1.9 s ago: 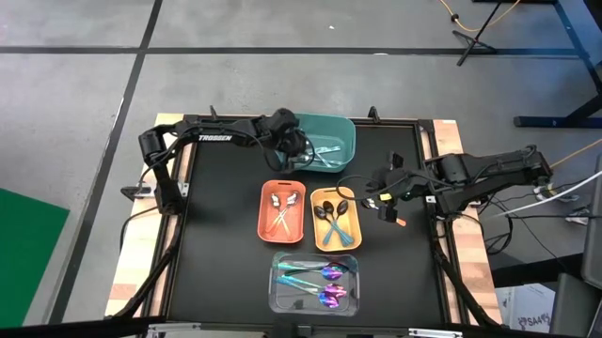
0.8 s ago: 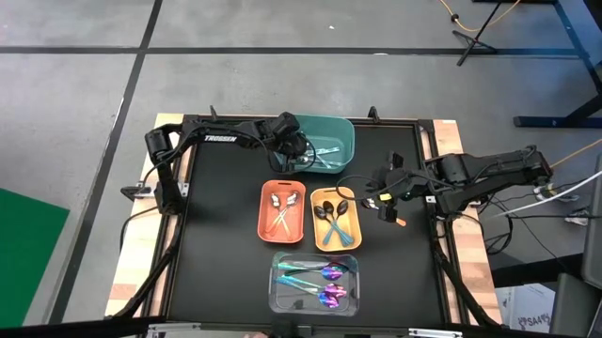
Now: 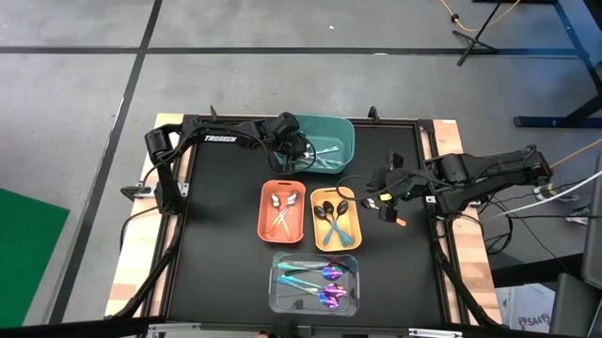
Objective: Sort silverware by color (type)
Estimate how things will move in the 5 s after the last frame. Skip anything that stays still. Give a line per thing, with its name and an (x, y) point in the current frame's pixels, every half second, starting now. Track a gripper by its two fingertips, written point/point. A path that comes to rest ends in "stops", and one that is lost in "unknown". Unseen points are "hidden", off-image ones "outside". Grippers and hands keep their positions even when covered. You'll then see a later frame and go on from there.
orange-handled spoon: (386, 212) (385, 212) (384, 211) (384, 211) (384, 211) (384, 211) (384, 211) (383, 211) (382, 210) (377, 202) (365, 182)
robot's left gripper: (304, 151)/(304, 156) (304, 148)/(304, 153) (275, 157)/(275, 164) (244, 167)/(243, 174) (245, 172)/(244, 178) (249, 176)/(249, 182) (250, 176)/(250, 182) (250, 176)/(250, 182) (250, 176)/(250, 182) (255, 174)/(255, 180) (271, 166)/(271, 172)
robot's right gripper: (366, 191)/(367, 187) (375, 183)/(376, 179) (379, 187)/(381, 183) (379, 208)/(381, 205) (381, 212)/(382, 209) (383, 211)/(384, 209) (382, 212)/(384, 210) (383, 212)/(383, 211) (381, 210)/(381, 210) (376, 204)/(376, 204) (364, 181)/(364, 181)

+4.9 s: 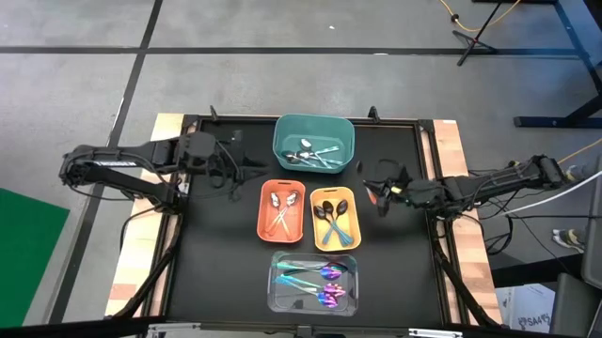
orange-handled spoon: (366, 183) (359, 177) (351, 172) (339, 168) (325, 167) (320, 167) stops
robot's left gripper: (267, 167)/(267, 173) (293, 168)/(293, 174) (317, 168)/(318, 173) (324, 165)/(325, 171) (324, 166)/(325, 172) (324, 164)/(325, 170) stops
robot's right gripper: (365, 184)/(365, 184) (363, 172)/(363, 172) (355, 166)/(355, 166) (341, 167)/(341, 167) (325, 168)/(325, 168) (322, 170)/(322, 170) stops

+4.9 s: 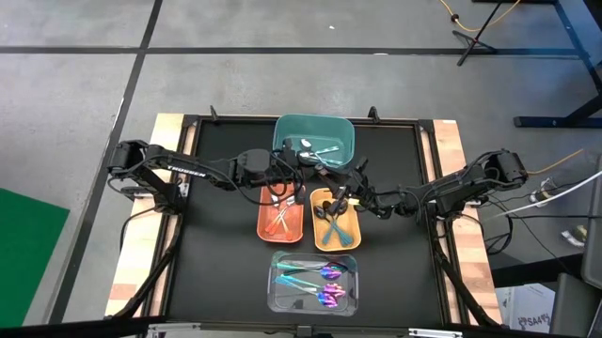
orange-handled spoon: (319, 167) (315, 166) (307, 181) (293, 203) (281, 212) stops
robot's left gripper: (324, 166)/(324, 166) (322, 166)/(322, 166) (315, 183)/(315, 183) (299, 208)/(299, 208) (284, 209)/(284, 209) (285, 209)/(285, 209) (284, 212)/(285, 213) (284, 208)/(285, 209) (284, 208)/(285, 208) (284, 206)/(288, 209) (287, 203)/(290, 205)
robot's right gripper: (320, 173)/(324, 167) (325, 175)/(329, 168) (340, 181)/(343, 173) (345, 181)/(348, 173) stops

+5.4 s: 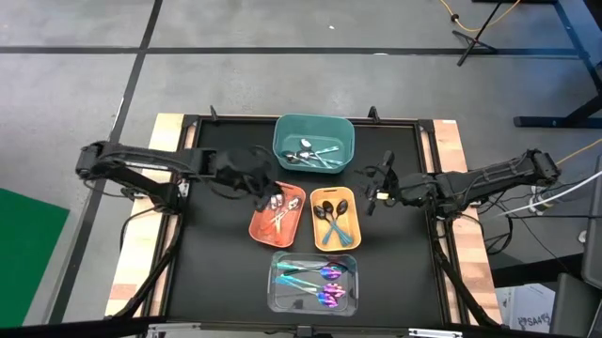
robot's left gripper: (283, 191)/(284, 194) (246, 156)/(247, 160) (214, 149)/(214, 154) (210, 154)/(210, 159) (224, 166)/(224, 171) (227, 178)/(227, 183) (225, 181)/(224, 186) (223, 180)/(223, 186) (225, 182)/(224, 188) (237, 190)/(237, 196) (239, 191)/(238, 196)
robot's right gripper: (347, 178)/(351, 171) (375, 167)/(377, 160) (400, 166)/(401, 158) (407, 167)/(408, 159) (415, 170)/(415, 162) (402, 184)/(402, 176) (389, 197)/(388, 189) (381, 202)/(380, 194) (378, 204)/(377, 197) stops

